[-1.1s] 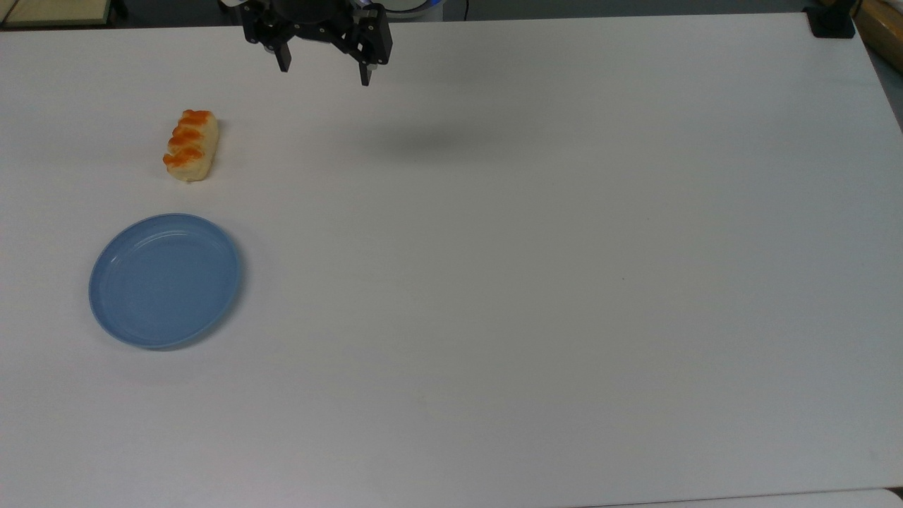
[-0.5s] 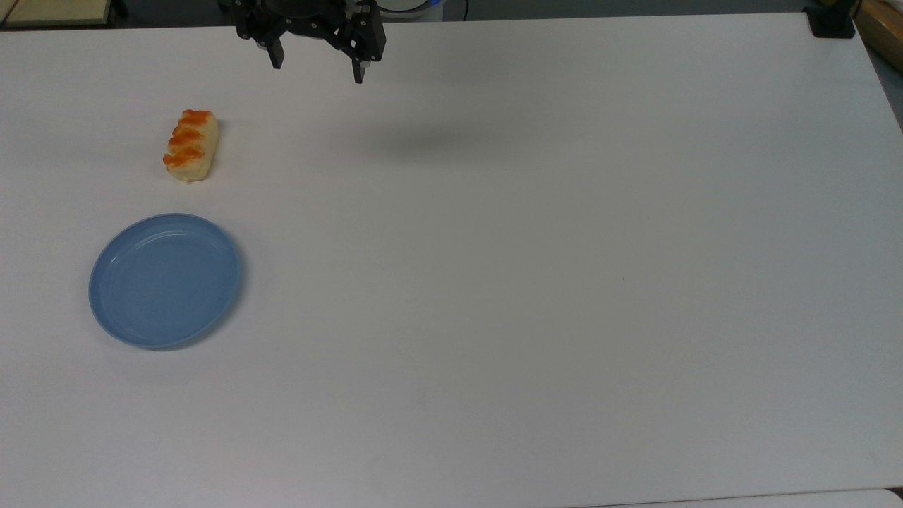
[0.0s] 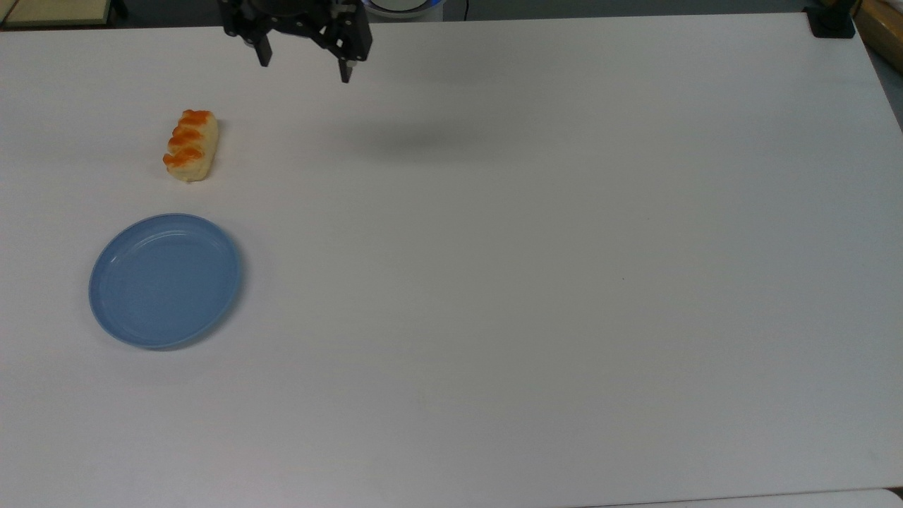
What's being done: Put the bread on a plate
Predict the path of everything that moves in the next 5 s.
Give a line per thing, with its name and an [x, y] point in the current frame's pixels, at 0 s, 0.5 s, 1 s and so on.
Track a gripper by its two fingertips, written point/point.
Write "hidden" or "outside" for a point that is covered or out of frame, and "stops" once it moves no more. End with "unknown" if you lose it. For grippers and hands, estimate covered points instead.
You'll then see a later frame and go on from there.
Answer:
golden bread roll: [192, 145] [192, 145] [192, 145] [192, 145] [192, 145] [193, 145] [193, 143] [174, 148] [144, 158] [147, 242] [165, 276]
gripper: [270, 64]/[343, 78] [171, 63]/[236, 81] [159, 115]/[218, 132] [148, 119]/[205, 134] [157, 139]/[213, 152] [172, 146]/[213, 155] [190, 151]/[199, 152] [169, 124]/[177, 126] [140, 147]/[149, 148] [140, 248]/[150, 251] [158, 278]/[175, 285]

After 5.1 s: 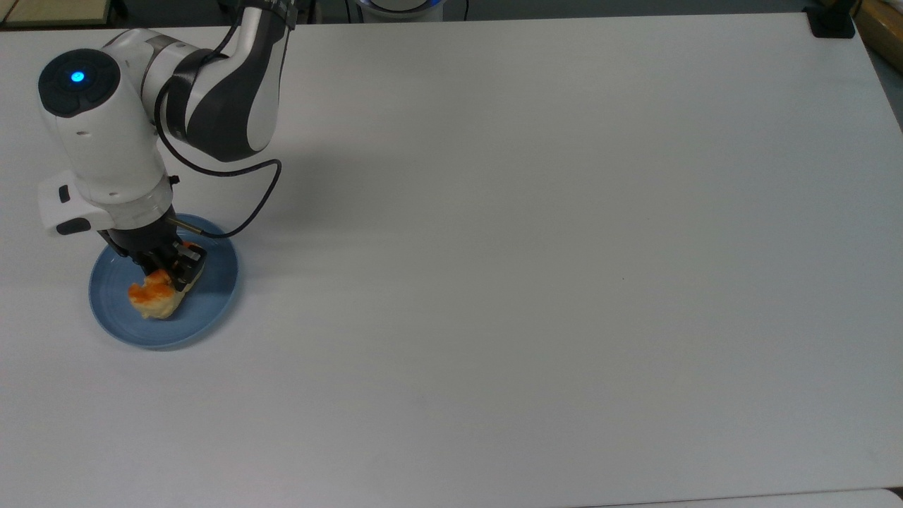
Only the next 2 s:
gripper: [155, 276]/[178, 286] [113, 244]/[173, 269] [111, 112]/[178, 135] [202, 50]/[274, 62] [201, 50]/[273, 64]

